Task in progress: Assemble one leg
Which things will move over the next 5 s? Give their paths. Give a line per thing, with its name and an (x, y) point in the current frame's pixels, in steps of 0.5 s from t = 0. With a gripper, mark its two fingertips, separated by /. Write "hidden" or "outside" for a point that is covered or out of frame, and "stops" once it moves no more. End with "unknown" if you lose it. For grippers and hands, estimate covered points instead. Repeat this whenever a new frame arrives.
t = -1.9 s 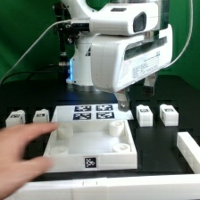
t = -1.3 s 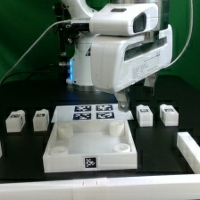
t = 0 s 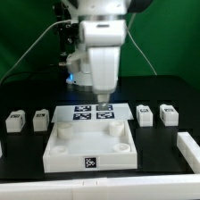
white square tabletop: (91, 146) (91, 146) (90, 147) (88, 149) (87, 150) (110, 150) (140, 155) (145, 158) stops
gripper: (109, 106)/(107, 96) (92, 129)/(93, 117) (92, 134)/(93, 122) (93, 129)/(93, 127) (93, 129)/(93, 127) (106, 128)/(106, 127) (137, 132)/(136, 131) (139, 138)/(139, 136) (140, 141)/(137, 133) (140, 145)/(136, 130) (140, 146)/(136, 130)

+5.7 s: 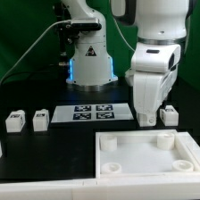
gripper: (153, 123)/(159, 110) (158, 123)/(170, 110) (161, 118)/(186, 110) (160, 121)/(191, 116) (160, 112)/(189, 110) (168, 104)/(197, 102) (167, 107)/(195, 105) (165, 111)/(192, 109) (165, 112)/(191, 110) (160, 114)/(187, 112) (161, 114)/(182, 113)

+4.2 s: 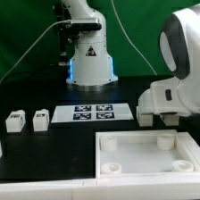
white table leg with tags: (169, 115) (168, 115) (171, 115) (171, 115) (172, 106) (171, 78) (168, 58) (182, 70) (188, 80) (188, 97) (188, 114)
gripper: (163, 113)/(190, 111) (159, 114)/(185, 113) (166, 114)/(177, 113) (166, 114)/(177, 113) (164, 108)/(177, 107) (161, 76)/(176, 74) (159, 58)/(176, 55) (168, 75)/(185, 73) (181, 79)/(198, 76) (178, 94)/(197, 91) (178, 116)/(196, 113)

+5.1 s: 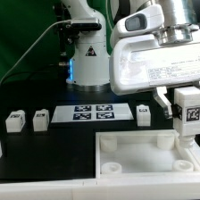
white table leg with tags: (187, 116) (181, 135) (183, 140) (185, 144) (185, 147) (185, 147) (185, 147) (185, 147) (185, 147) (185, 147) (187, 146)
gripper: (178, 116)/(196, 113) (171, 134)/(189, 132) (175, 140)/(192, 137) (175, 147)/(192, 144) (175, 147)/(193, 144) (167, 149)/outside (165, 149)/outside (164, 136)/outside (164, 120)/outside (168, 132)/outside (170, 140)/outside

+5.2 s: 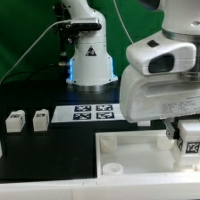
white table leg with tags: (188, 146) (187, 146) (186, 146) (185, 147) (185, 146) (184, 146) (184, 146) (183, 146) (184, 147) stops
gripper: (174, 138)/(198, 134) (179, 136)/(198, 138) (182, 137)/(198, 142) (189, 135)/outside (178, 131)/outside (172, 135)/outside (162, 144)/outside (173, 140)/(195, 138) (176, 138)/(194, 141) (182, 137)/(193, 142) (181, 134)/(198, 144)

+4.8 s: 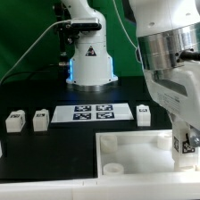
gripper: (183, 135)/(194, 143) (175, 134)/outside (170, 138)/outside (171, 139)/outside (181, 136)/outside (183, 139)/(196, 144) (188, 140)/(195, 146) (174, 140)/outside (172, 141)/outside (177, 142)/outside (179, 142)/(196, 144)

